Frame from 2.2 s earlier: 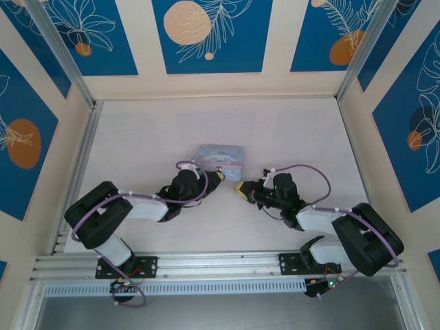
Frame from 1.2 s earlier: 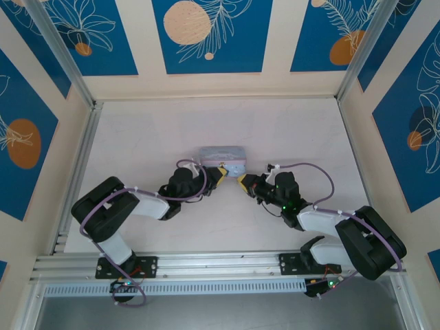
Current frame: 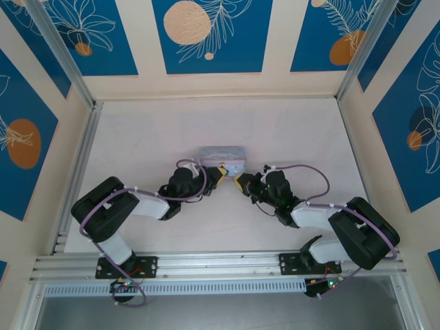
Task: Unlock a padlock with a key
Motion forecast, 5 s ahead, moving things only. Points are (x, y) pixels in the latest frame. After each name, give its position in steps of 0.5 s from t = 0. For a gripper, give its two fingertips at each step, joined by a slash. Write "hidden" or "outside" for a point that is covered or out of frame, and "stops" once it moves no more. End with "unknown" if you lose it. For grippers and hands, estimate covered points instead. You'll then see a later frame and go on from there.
light blue tin box: (223, 162) (222, 161) (221, 160) (221, 159) (217, 159) (214, 159) (214, 159) (214, 158) (213, 158) (211, 156) (209, 155)
small blue padlock: (224, 170) (223, 169) (223, 168) (222, 168) (220, 166) (218, 164) (218, 165) (218, 164) (217, 164) (213, 165) (212, 166)
small silver keys: (231, 173) (230, 172) (230, 172) (229, 171) (226, 169) (224, 166) (224, 167) (224, 167) (223, 167) (219, 169) (218, 171)
robot's left gripper: (223, 169)/(223, 168) (223, 168)/(223, 168) (223, 168)/(223, 168) (222, 167)/(222, 167) (221, 165)/(221, 164) (218, 163)/(218, 162) (218, 164)/(218, 163) (218, 164)/(218, 163) (218, 164)/(218, 164) (215, 165)/(215, 164) (213, 166)/(213, 166)
robot's right gripper: (238, 176)/(238, 176) (237, 173)/(237, 173) (237, 173)/(237, 173) (235, 170)/(235, 170) (234, 166)/(234, 166) (230, 165)/(230, 165) (230, 164)/(230, 164) (230, 164)/(230, 164) (225, 164)/(225, 164) (222, 164)/(222, 164) (219, 165)/(219, 165)

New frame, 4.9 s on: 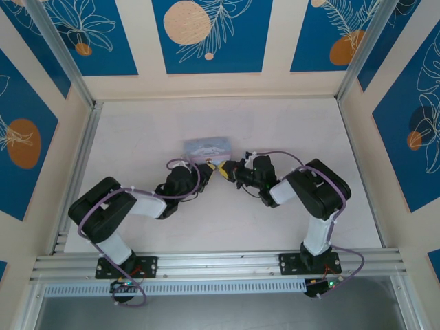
light blue tin box: (208, 155) (212, 157) (216, 159) (220, 161) (224, 163) stops
small blue padlock: (211, 165) (215, 169) (218, 174) (221, 177) (222, 177) stops
small silver keys: (217, 170) (221, 174) (224, 179) (227, 182) (228, 183) (229, 184) hidden hidden (230, 179) hidden hidden
robot's left gripper: (214, 166)/(214, 165) (213, 169)/(213, 169) (217, 176)/(217, 175) (221, 176)/(221, 176) (225, 177)/(225, 176) stops
robot's right gripper: (220, 165)/(220, 165) (219, 167)/(220, 173) (227, 171)/(231, 182) (231, 177)/(240, 178) (232, 184)/(241, 181) (230, 184)/(238, 181) (234, 181)/(238, 179) (234, 180)/(235, 180) (236, 178)/(243, 177) (230, 181)/(237, 178) (231, 180)/(236, 177)

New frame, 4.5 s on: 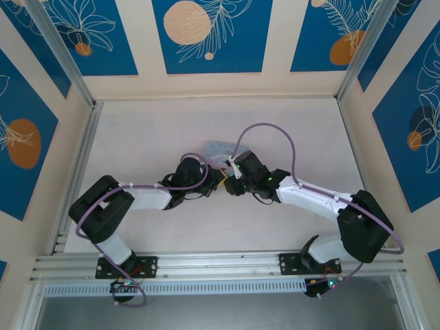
light blue tin box: (227, 162) (227, 162) (227, 162) (225, 163) (219, 166) (213, 167) (211, 168) (211, 165) stops
small blue padlock: (225, 175) (225, 175) (225, 176) (224, 178) (222, 186) (222, 186) (219, 185) (218, 183) stops
small silver keys: hidden hidden hidden (230, 183) (228, 192) (224, 191) (222, 190) (220, 189) stops
robot's left gripper: (226, 174)/(226, 174) (226, 174)/(226, 174) (225, 173)/(225, 172) (224, 178)/(224, 178) (221, 185)/(221, 185) (208, 187)/(221, 179) (193, 180)/(209, 169) (191, 177)/(207, 166) (192, 174)/(207, 162) (189, 176)/(204, 163) (188, 175)/(203, 163)
robot's right gripper: (230, 181)/(237, 178) (231, 180)/(236, 177) (232, 178)/(232, 178) (233, 184)/(241, 184) (230, 184)/(237, 187) (234, 158)/(240, 162) (232, 177)/(239, 179) (220, 176)/(229, 178) (216, 177)/(225, 178) (219, 183)/(227, 184) (220, 184)/(227, 184)

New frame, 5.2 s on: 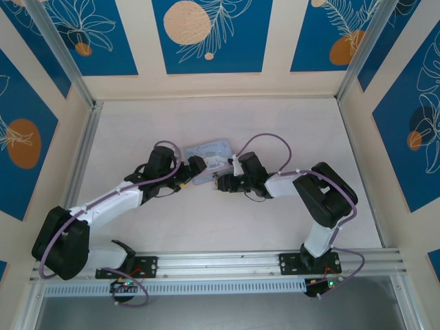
light blue tin box: (210, 162) (209, 160) (212, 162) (216, 162) (219, 161) (221, 160) (223, 158) (225, 157) stops
small blue padlock: (217, 180) (217, 179) (220, 180) (224, 179) (228, 176) (234, 172) (239, 168) (246, 165) (255, 165) (264, 165) (272, 182)
small silver keys: (217, 187) (218, 186) (217, 188) (220, 188) (223, 187) (230, 181) (238, 176) (245, 173) (253, 173) (261, 173) (267, 191)
robot's left gripper: (188, 175)/(203, 162) (186, 173)/(202, 161) (174, 167)/(195, 158) (177, 171)/(199, 163) (183, 171)/(203, 163) (187, 171)/(207, 162) (188, 171)/(208, 163) (196, 172)/(217, 166) (198, 171)/(219, 165) (197, 170)/(219, 165) (186, 161)/(208, 155)
robot's right gripper: (219, 183)/(225, 183) (220, 182)/(222, 182) (222, 184)/(223, 184) (225, 184)/(226, 184) (228, 180)/(229, 181) (237, 164)/(238, 165) (243, 170)/(244, 171) (247, 168)/(248, 168) (250, 161)/(250, 162) (263, 164)/(263, 165) (272, 180)/(277, 187)

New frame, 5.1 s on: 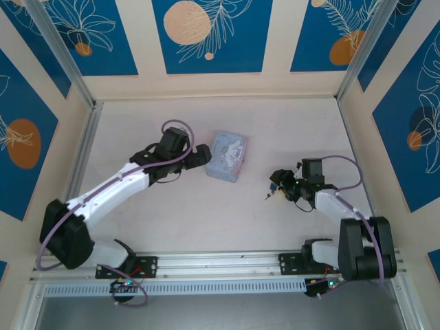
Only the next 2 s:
robot's left gripper: (181, 157)/(204, 151) (138, 151)/(164, 144) (117, 159)/(143, 157) (127, 157)/(150, 158) (129, 154)/(153, 155)
robot's right gripper: (274, 179)/(282, 188) (286, 158)/(302, 175) (300, 161)/(321, 173) (282, 164)/(304, 167) (280, 152)/(302, 153)

